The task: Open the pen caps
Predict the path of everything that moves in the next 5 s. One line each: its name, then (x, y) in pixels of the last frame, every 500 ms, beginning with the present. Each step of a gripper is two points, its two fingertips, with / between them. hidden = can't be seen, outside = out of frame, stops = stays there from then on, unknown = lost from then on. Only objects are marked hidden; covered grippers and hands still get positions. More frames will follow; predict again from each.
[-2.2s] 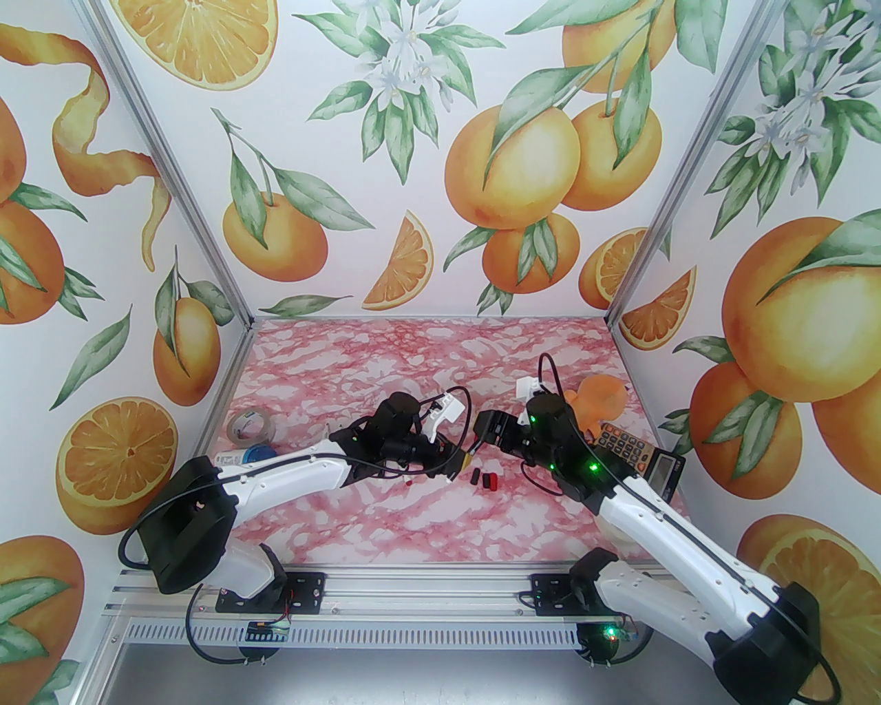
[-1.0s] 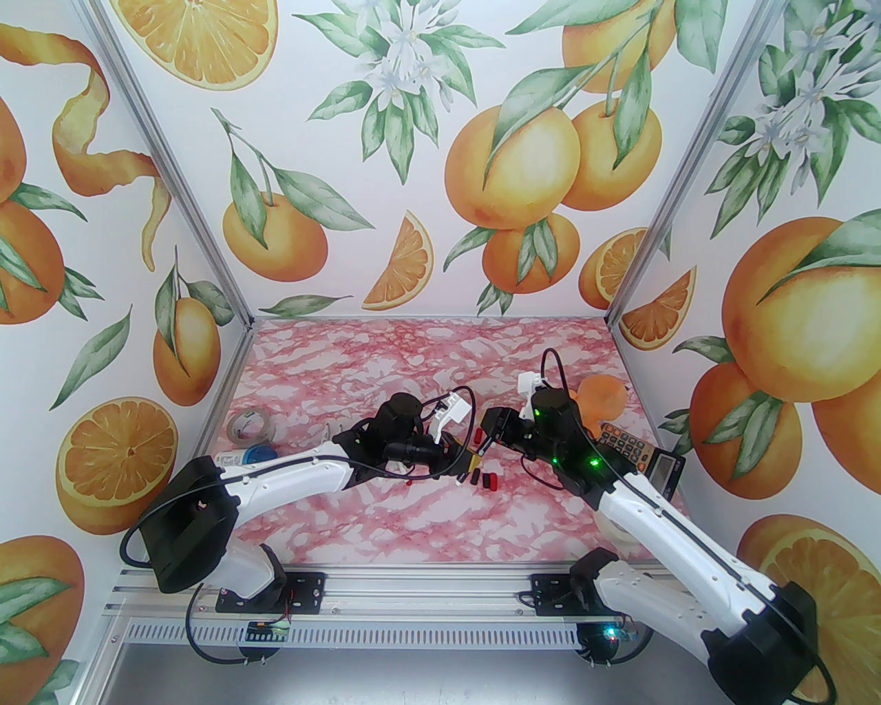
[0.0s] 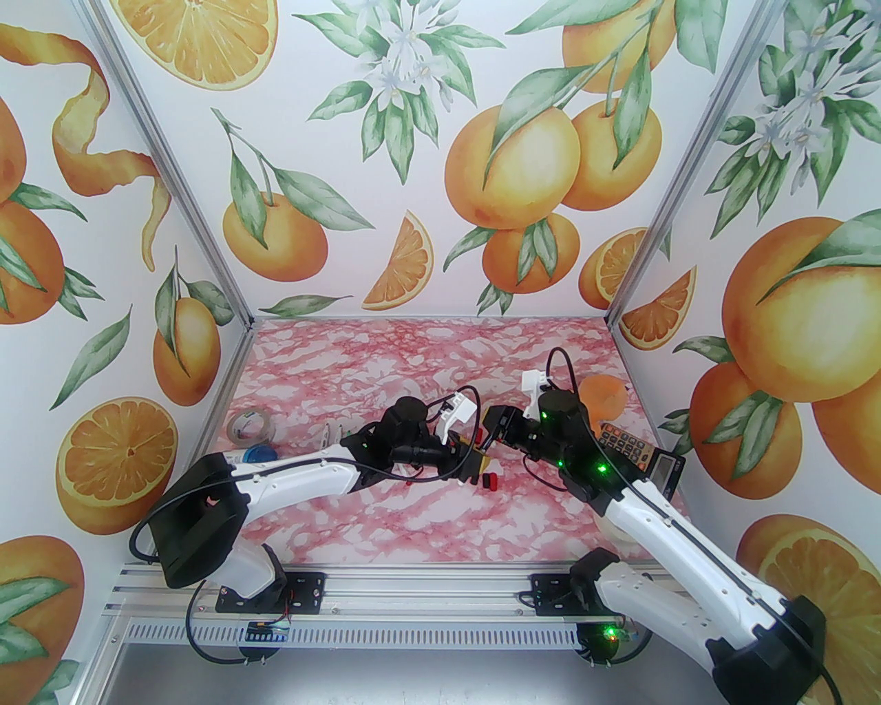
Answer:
dark marker pen with white ends: (474, 463) (475, 463) (476, 463) (476, 463) (477, 466) (478, 470) (472, 467) (455, 459) (444, 461) stops
left gripper: (486, 457)/(489, 463) (489, 459)/(491, 464) (491, 460)/(493, 465) (491, 459)/(493, 464) (489, 465)/(491, 471) (486, 472)/(490, 478) (478, 470)/(483, 475) (461, 459)/(466, 465) (449, 462)/(455, 467) (449, 468)/(454, 473) (452, 469)/(457, 475)
right gripper: (490, 441)/(486, 435) (489, 441)/(484, 436) (487, 442)/(483, 437) (487, 443)/(483, 438) (494, 422)/(493, 417) (501, 401)/(502, 396) (507, 396)/(510, 391) (511, 430)/(514, 425) (512, 469)/(514, 463) (508, 478)/(510, 473) (503, 482)/(507, 478)

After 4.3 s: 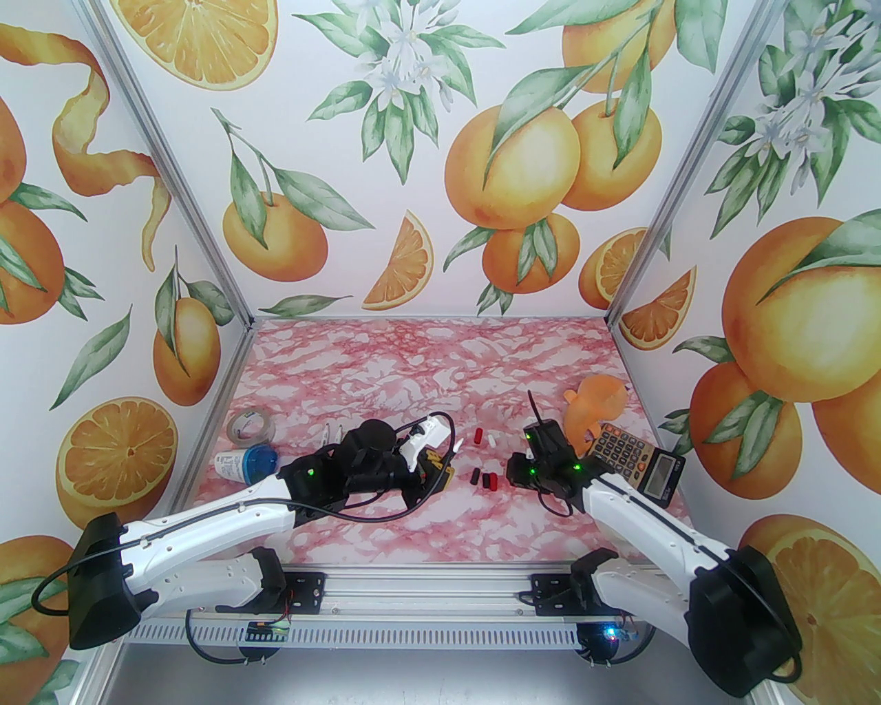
dark marker pen with white ends: (443, 465) (446, 467) (449, 468) (446, 467) (442, 466) (439, 465) hidden hidden hidden (414, 457) (413, 457)
left gripper: (447, 467)/(453, 472) (450, 469)/(456, 474) (454, 471)/(459, 476) (451, 466)/(457, 471) (447, 461)/(454, 465) (439, 455)/(446, 458) (425, 449)/(432, 452) (422, 450)/(429, 452) (417, 452)/(425, 453) (411, 452)/(420, 453) (408, 452)/(418, 453)
right gripper: (509, 476)/(511, 471) (505, 480)/(508, 476) (501, 484)/(506, 481) (499, 479)/(505, 476) (498, 472)/(505, 467) (492, 469)/(501, 463) (482, 472)/(493, 464) stops

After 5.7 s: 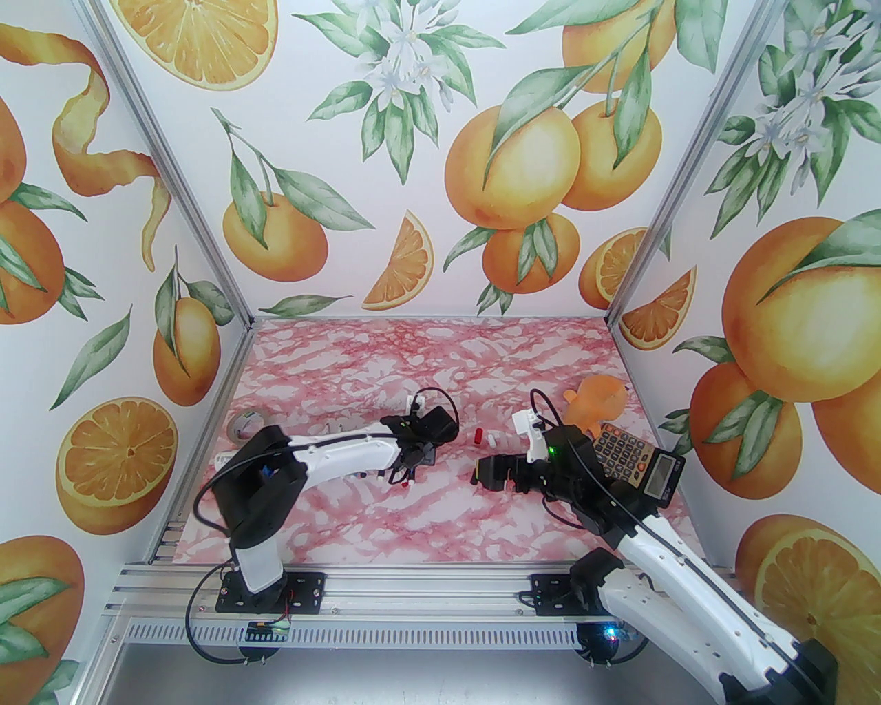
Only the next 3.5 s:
left gripper: (405, 442)/(420, 443) (391, 413)/(421, 416) (313, 406)/(353, 406) (277, 408)/(324, 409) (274, 401)/(327, 404) (275, 394)/(329, 399) (278, 388)/(331, 394) (279, 388)/(331, 394)
right gripper: (475, 474)/(493, 465) (483, 456)/(504, 450) (495, 425)/(529, 422) (506, 410)/(548, 408) (508, 407)/(557, 405) (518, 403)/(568, 401) (530, 397)/(580, 396) (531, 395)/(582, 394)

